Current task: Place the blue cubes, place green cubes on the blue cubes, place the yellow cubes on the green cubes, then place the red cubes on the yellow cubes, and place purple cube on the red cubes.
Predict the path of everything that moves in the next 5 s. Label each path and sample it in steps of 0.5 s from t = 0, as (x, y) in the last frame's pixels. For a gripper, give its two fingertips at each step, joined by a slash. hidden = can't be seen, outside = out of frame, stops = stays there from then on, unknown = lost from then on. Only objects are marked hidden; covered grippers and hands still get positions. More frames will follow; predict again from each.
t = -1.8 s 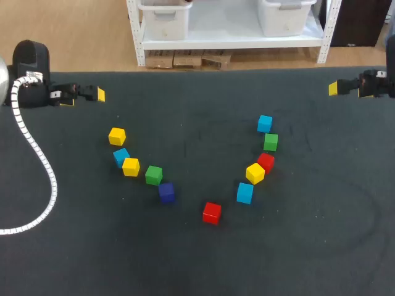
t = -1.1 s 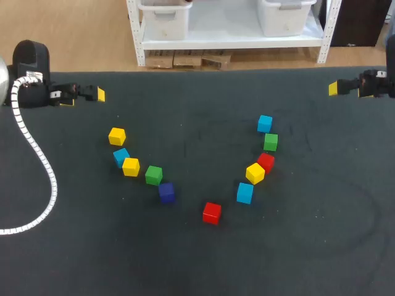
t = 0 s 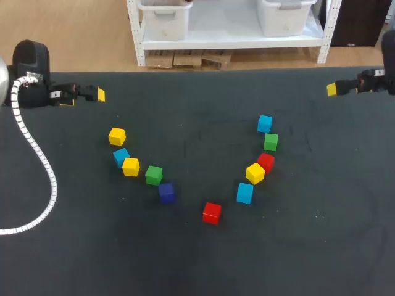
robot's right gripper: (331, 93)/(358, 90) (334, 99)/(352, 81) (336, 121)/(336, 92) (339, 119)/(330, 92) (314, 136)/(292, 104) (293, 169)/(259, 140) (284, 179)/(243, 166) (268, 182)/(230, 186) (258, 187)/(220, 183) (265, 191)/(227, 185) (255, 191)/(239, 189)

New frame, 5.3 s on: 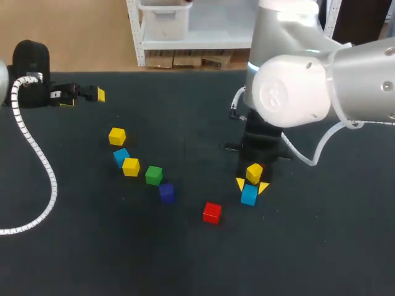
blue cube: (249, 195) (236, 186) (219, 169) (211, 160) (205, 154) stops
robot's right gripper: (256, 192)/(242, 189) (245, 188)/(232, 182) (224, 168)/(216, 159) (219, 160)/(217, 150) (210, 159)/(211, 149) (210, 156)/(210, 145) stops

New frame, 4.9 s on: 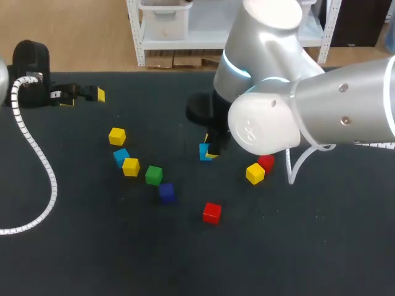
robot's right gripper: (210, 156)/(210, 144) (210, 155)/(210, 144) (207, 154)/(207, 143) (214, 156)/(213, 131) (236, 144)/(240, 116) (265, 132)/(273, 105) (277, 130)/(284, 104) (272, 128)/(277, 105) (268, 129)/(273, 108) (268, 127)/(272, 110) (269, 127)/(272, 116)

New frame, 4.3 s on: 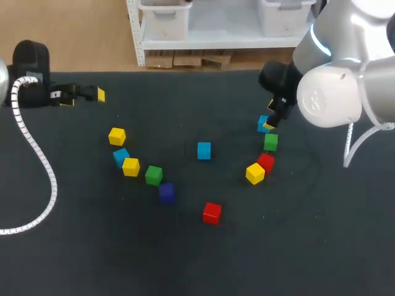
blue cube: (265, 124) (263, 123) (261, 122) (260, 121) (246, 127) (232, 137) (225, 145) (224, 150) stops
robot's right gripper: (268, 126)/(272, 109) (268, 129)/(272, 113) (268, 128)/(271, 119) (264, 124)/(267, 116) (251, 129)/(252, 120) (236, 140)/(236, 130) (229, 148)/(229, 138) (228, 153)/(228, 144) stops

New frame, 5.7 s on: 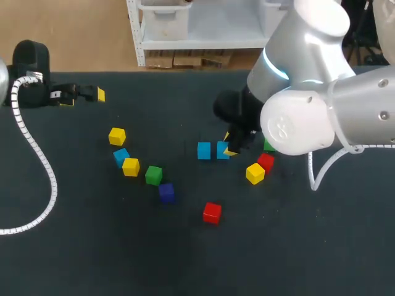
robot's left gripper: (72, 101)/(101, 98) (72, 101)/(101, 98) (72, 101)/(101, 98) (72, 101)/(101, 98) (72, 101)/(101, 98) (72, 101)/(101, 98) (72, 101)/(101, 98) (72, 101)/(101, 98) (61, 104)/(84, 116) (69, 114)/(77, 140) (85, 129)/(87, 157)
robot's right gripper: (228, 153)/(228, 143) (228, 154)/(229, 143) (228, 153)/(228, 142) (228, 155)/(227, 141) (237, 152)/(239, 126) (279, 149)/(281, 121) (306, 157)/(305, 128) stops

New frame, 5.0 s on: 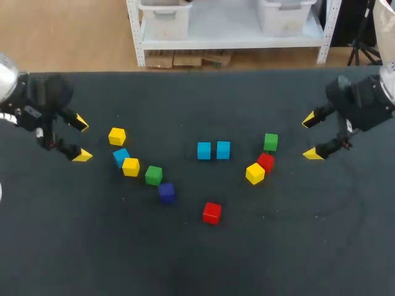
blue cube: (122, 158) (122, 158) (122, 158) (122, 158) (122, 158) (122, 158) (122, 158) (122, 158) (122, 157) (124, 153) (129, 143)
robot's left gripper: (85, 129)/(87, 157) (96, 143)/(105, 169) (104, 149)/(116, 173) (106, 149)/(118, 173) (109, 148)/(120, 172) (110, 150)/(121, 173) (100, 146)/(113, 169) (113, 147)/(125, 170) (114, 150)/(122, 165) (117, 150)/(122, 158) (123, 138)/(125, 147)

